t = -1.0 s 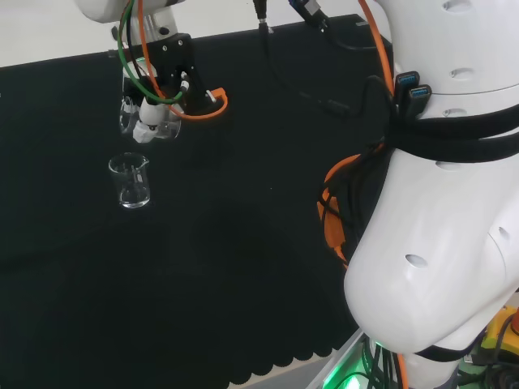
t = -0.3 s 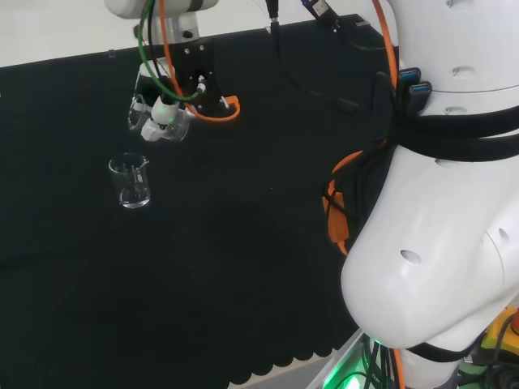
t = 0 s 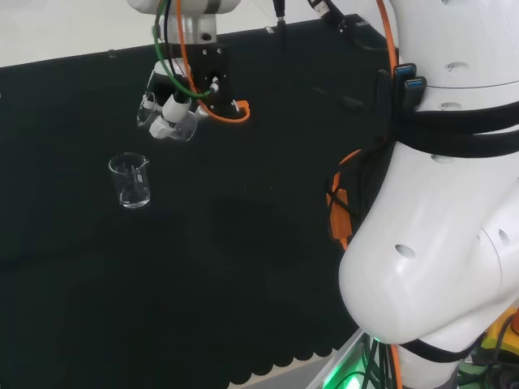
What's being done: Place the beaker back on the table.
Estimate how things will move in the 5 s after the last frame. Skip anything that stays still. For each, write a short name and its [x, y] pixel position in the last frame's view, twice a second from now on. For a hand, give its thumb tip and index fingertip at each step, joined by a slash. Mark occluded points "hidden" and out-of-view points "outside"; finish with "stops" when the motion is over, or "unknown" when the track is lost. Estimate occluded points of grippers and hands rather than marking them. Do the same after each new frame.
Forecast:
clear glass beaker: [166, 119] [175, 121] [178, 126] [182, 140] [184, 147] [181, 149] [181, 148] [184, 148] [186, 148] [186, 151] [187, 153]
white and black robot hand: [156, 133]/[147, 105] [164, 130]/[158, 105] [168, 135]/[163, 109] [174, 148]/[167, 122] [176, 155]/[170, 129] [173, 157]/[167, 131] [175, 154]/[169, 130] [179, 153]/[174, 129] [180, 155]/[176, 130] [181, 158]/[176, 132] [182, 161]/[177, 135]

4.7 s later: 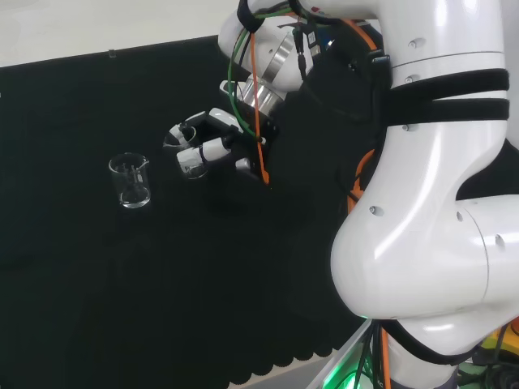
white and black robot hand: [182, 160]/[176, 133] [183, 162]/[178, 136] [184, 165]/[179, 139] [187, 168]/[182, 141] [188, 167]/[182, 139] [188, 165]/[181, 134] [189, 164]/[181, 131] [188, 163]/[182, 129] [187, 160]/[183, 126] [193, 148]/[188, 110] [199, 136]/[195, 96]

